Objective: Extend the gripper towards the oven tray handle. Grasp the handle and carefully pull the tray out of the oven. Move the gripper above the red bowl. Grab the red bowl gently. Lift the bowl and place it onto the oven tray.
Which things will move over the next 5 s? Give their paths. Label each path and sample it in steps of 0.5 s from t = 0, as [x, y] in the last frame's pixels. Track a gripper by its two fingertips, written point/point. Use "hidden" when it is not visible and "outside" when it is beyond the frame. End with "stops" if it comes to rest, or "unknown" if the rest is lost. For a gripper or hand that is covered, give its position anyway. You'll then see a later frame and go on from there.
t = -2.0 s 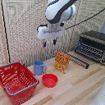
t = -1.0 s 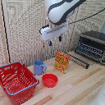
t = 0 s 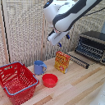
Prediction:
gripper: [69, 39]/[62, 45] [73, 38]/[67, 45] [80, 37]/[75, 44] [83, 39]/[78, 46] [86, 39]/[81, 46] [88, 43]/[82, 49] [90, 45]/[85, 51] [93, 46]/[87, 52] [93, 46]/[88, 52] [93, 48]/[89, 52] [92, 48]/[92, 49]

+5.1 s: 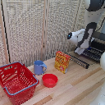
dark metal oven tray: [94, 46] [93, 47] [92, 47] [91, 48] stops
gripper: [92, 48]/[92, 49] [90, 49]/[89, 49] [85, 51]/[85, 51] [80, 53]/[79, 53] [78, 51]/[76, 54] [78, 39]/[74, 46] [80, 29]/[75, 37] [80, 26]/[74, 33] [78, 26]/[70, 33] [73, 32]/[65, 38] [67, 42]/[59, 48]

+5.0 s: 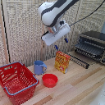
red bowl: [50, 80] [50, 80] [50, 80] [50, 80] [50, 80] [50, 80] [50, 80] [50, 80] [50, 79] [49, 77] [49, 72]
gripper: [67, 42]/[59, 48] [60, 49]/[51, 54] [58, 56]/[48, 59] [61, 63]/[50, 65] [63, 69]/[52, 70] [64, 73]/[53, 73] [63, 77]/[53, 77] [63, 79]/[54, 80] [60, 79]/[57, 79] [57, 77]/[57, 77] [57, 72]/[57, 73]

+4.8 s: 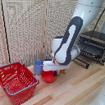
red bowl: [49, 76] [48, 65] [48, 54] [50, 44] [58, 37] [66, 36] [73, 35] [79, 36] [84, 37] [88, 40] [88, 44]
gripper: [57, 75]/[57, 75] [56, 66]/[56, 66] [54, 55]/[53, 55] [58, 43]/[58, 43] [67, 38]/[67, 38] [74, 36]/[74, 36] [81, 36]/[81, 36] [87, 38]/[87, 38] [93, 39]/[93, 39] [97, 42]/[97, 42] [95, 47]/[94, 47]

